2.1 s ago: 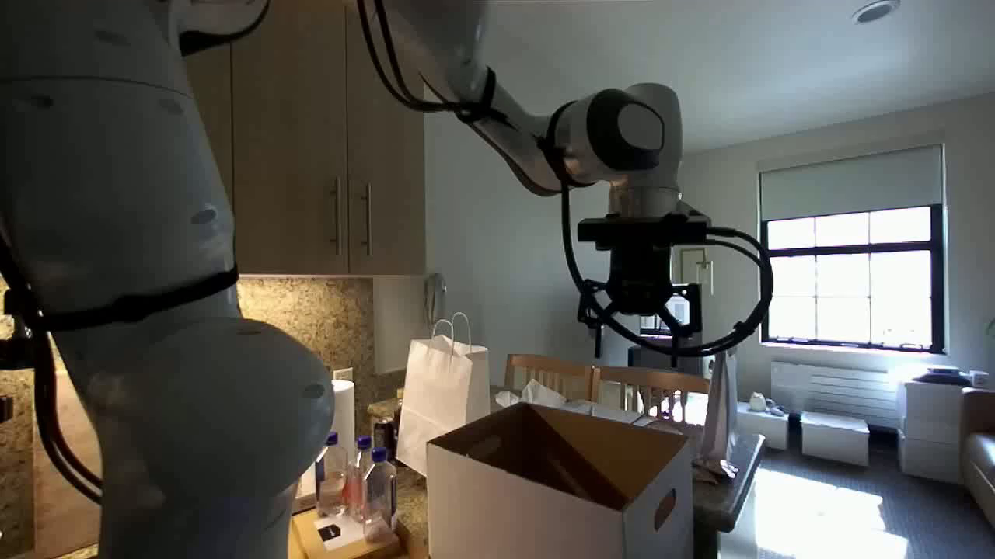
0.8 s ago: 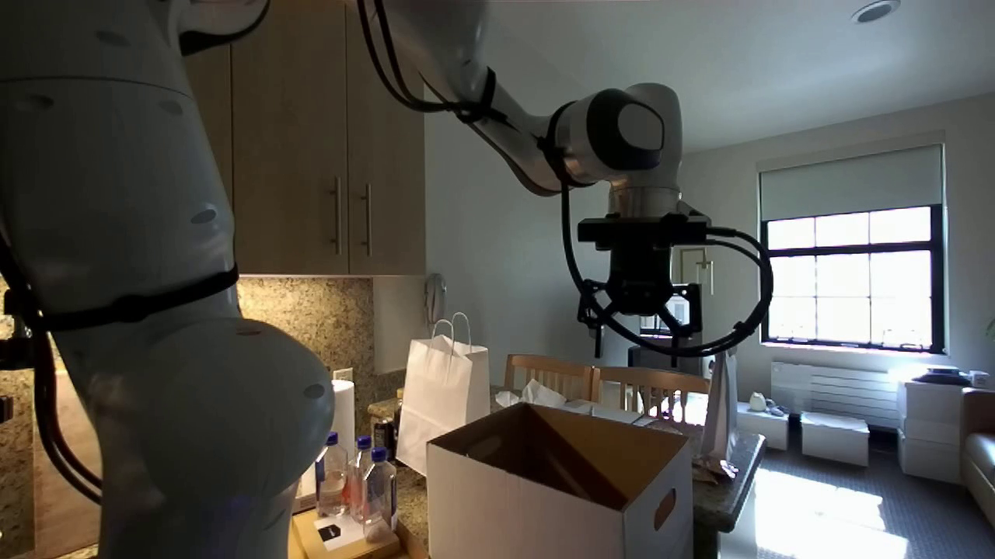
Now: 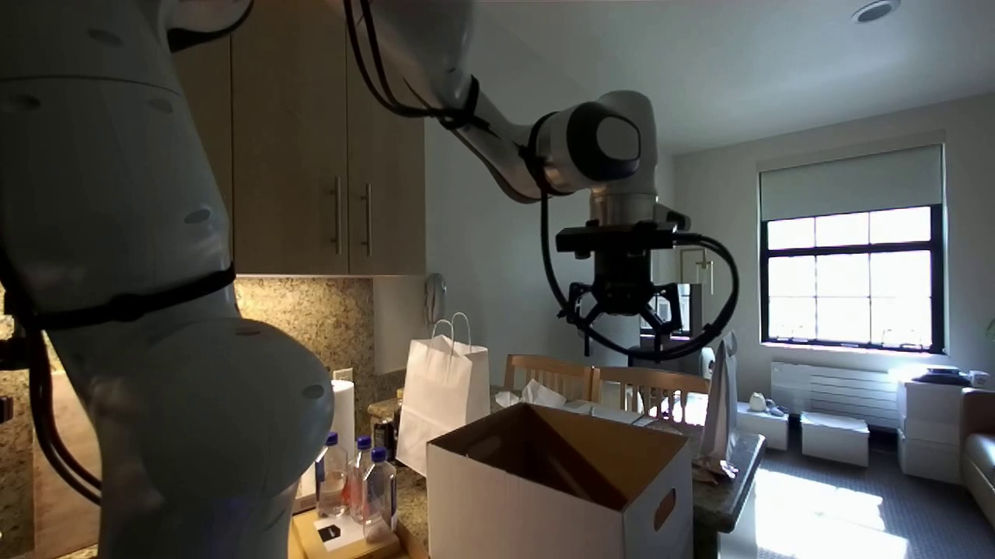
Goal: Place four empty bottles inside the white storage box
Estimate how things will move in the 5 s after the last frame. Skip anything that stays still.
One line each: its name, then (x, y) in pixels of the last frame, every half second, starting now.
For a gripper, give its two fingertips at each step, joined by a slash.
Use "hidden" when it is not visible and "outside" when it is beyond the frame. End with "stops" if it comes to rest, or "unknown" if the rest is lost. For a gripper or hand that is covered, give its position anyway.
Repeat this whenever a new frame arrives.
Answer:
gripper: (658, 362)/(593, 356) (599, 370)/(546, 367) (543, 360)/(496, 361) (487, 361)/(446, 361) (436, 369)/(397, 367) (390, 394)/(355, 390) (384, 426)/(354, 421) (394, 440)/(365, 434) (391, 451)/(362, 444) stops

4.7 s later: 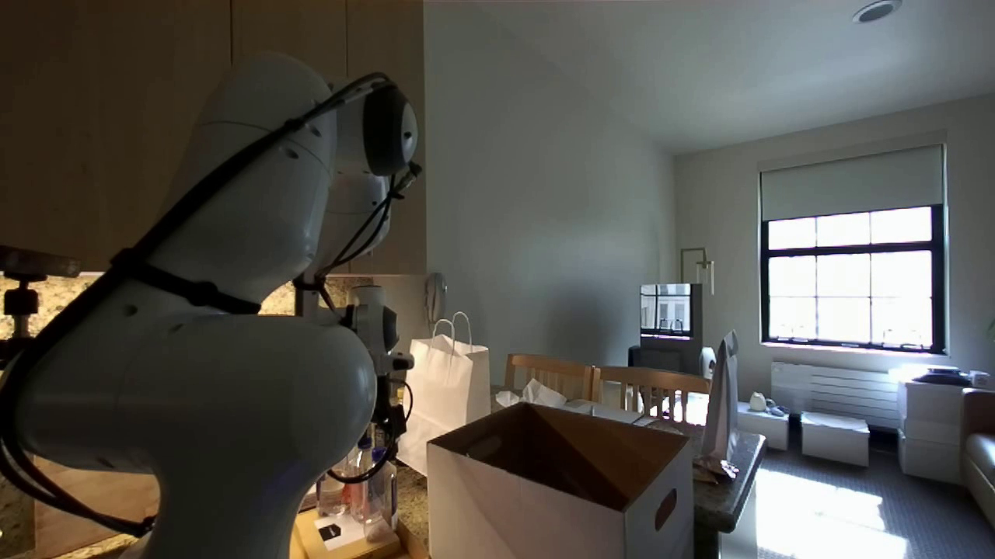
clear bottle with blue cap: (379, 497) (379, 497) (379, 497) (380, 465) (381, 433) (393, 354) (456, 287) (539, 308) (596, 394) (625, 460) (639, 507)
gripper: (392, 454)/(364, 446) (389, 459)/(366, 452) (383, 462)/(373, 458) (380, 460)/(370, 457) (376, 418)/(365, 417) (382, 316)/(374, 317) (445, 241)/(440, 240) (535, 262)/(531, 260) (591, 359)/(587, 354) (624, 430)/(620, 422) (642, 474)/(639, 466)

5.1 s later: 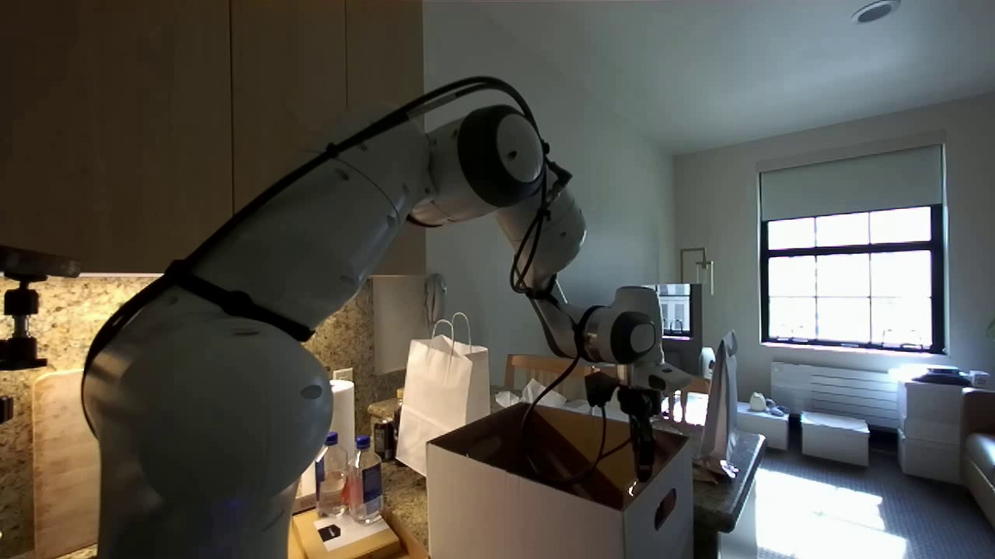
gripper: (644, 481)/(641, 472) (648, 486)/(640, 470) (632, 429)/(619, 412) (584, 344)/(566, 334) (485, 292)/(464, 294) (388, 295)/(365, 297) (383, 337)/(360, 335) (381, 378)/(358, 374) (382, 410)/(359, 404) (380, 435)/(358, 428) (377, 442)/(355, 434)

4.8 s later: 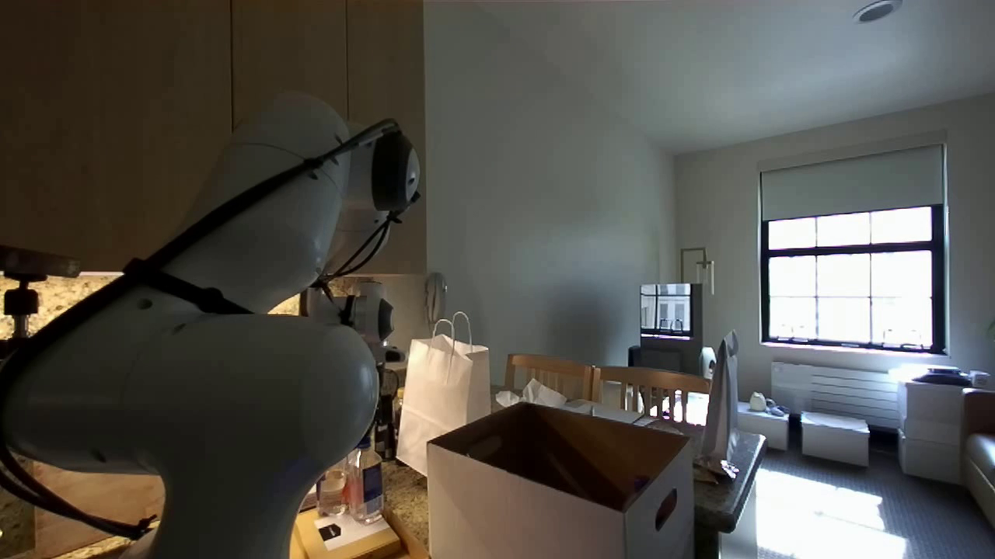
clear bottle with blue cap: (364, 483) (364, 483) (364, 483) (361, 467) (359, 450) (362, 412) (390, 345) (467, 324) (549, 378) (581, 462) (588, 506)
gripper: (378, 441)/(356, 433) (379, 444)/(356, 436) (380, 447)/(363, 441) (373, 450)/(364, 447) (368, 445)/(360, 441) (362, 379)/(356, 378) (378, 309)/(374, 309) (454, 278)/(450, 277) (557, 336)/(552, 330) (583, 438)/(578, 428) (596, 493)/(591, 481)

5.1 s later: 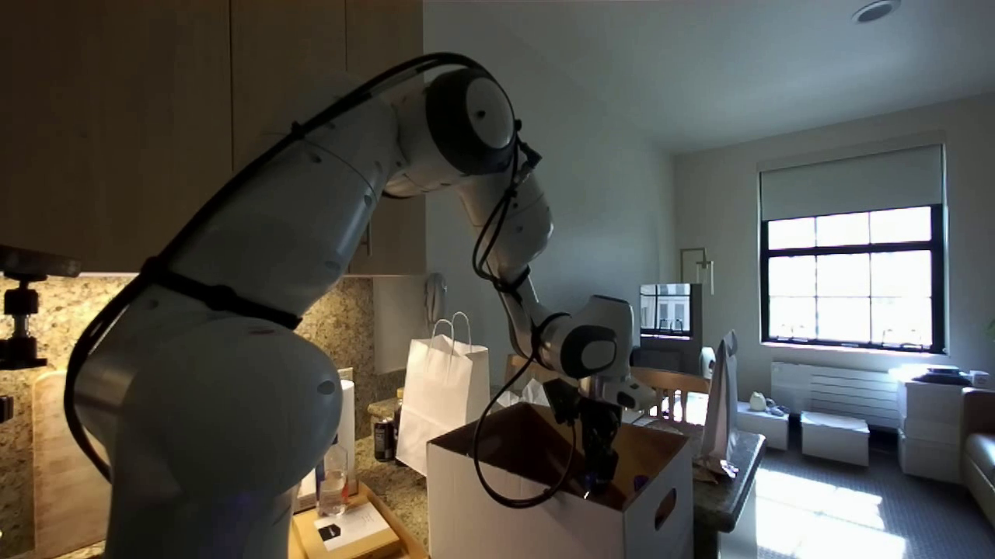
gripper: (597, 494)/(590, 478) (596, 459)/(583, 434) (568, 381)/(546, 364) (486, 328)/(459, 324) (372, 317)/(341, 321) (347, 340)/(317, 347) (338, 402)/(306, 403) (336, 428)/(302, 422) (342, 439)/(308, 431) (332, 448)/(310, 444) (323, 449)/(318, 448)

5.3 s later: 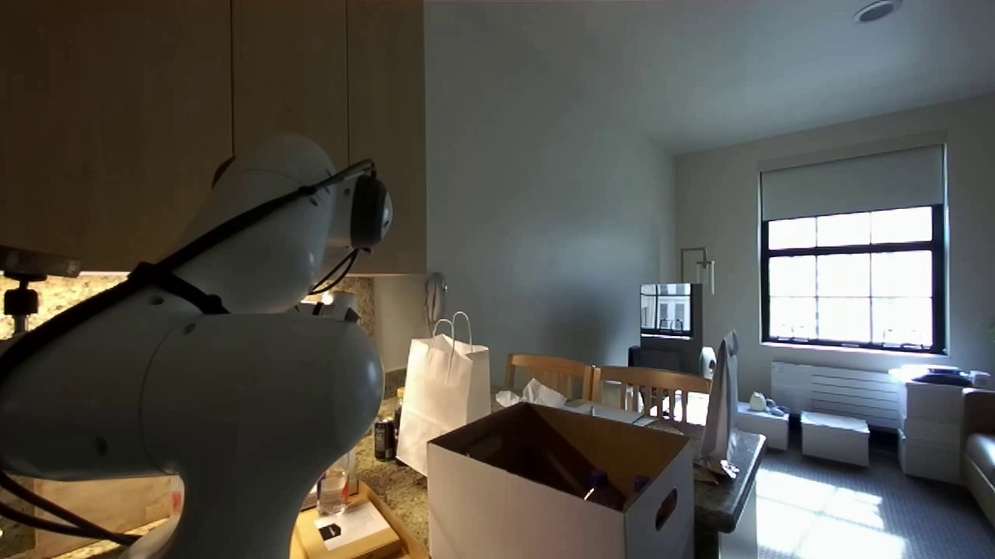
clear bottle with blue cap: (331, 478) (333, 478) (333, 478) (334, 477) (340, 452) (352, 415) (410, 381) (469, 347) (511, 401) (553, 461) (583, 505)
gripper: (326, 450)/(315, 448) (334, 448)/(308, 445) (342, 445)/(314, 443) (341, 444)/(328, 444) (341, 437)/(330, 436) (355, 381)/(344, 381) (393, 328)/(383, 328) (464, 307)/(457, 306) (554, 360)/(548, 354) (584, 453)/(579, 443) (598, 484)/(593, 475)

